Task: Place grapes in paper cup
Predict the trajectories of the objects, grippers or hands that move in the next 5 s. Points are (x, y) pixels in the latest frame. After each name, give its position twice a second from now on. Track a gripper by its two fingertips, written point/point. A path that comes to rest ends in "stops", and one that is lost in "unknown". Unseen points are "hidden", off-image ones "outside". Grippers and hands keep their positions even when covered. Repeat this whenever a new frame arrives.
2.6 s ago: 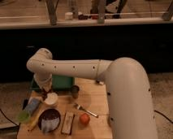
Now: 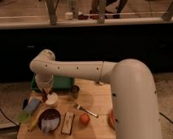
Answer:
bunch of red grapes: (46, 96) (45, 97) (45, 98) (44, 98) (45, 99) (46, 100) (47, 99) (51, 102) (51, 100) stops
robot's right gripper: (43, 94)/(41, 93) (42, 95)/(41, 94) (42, 96)/(40, 95) (40, 97)/(39, 96) (41, 98)/(40, 98) (44, 100)/(40, 98) (51, 100)/(35, 95) (54, 100)/(34, 93) (54, 100)/(34, 93) (54, 99)/(34, 92) (55, 98)/(35, 91)

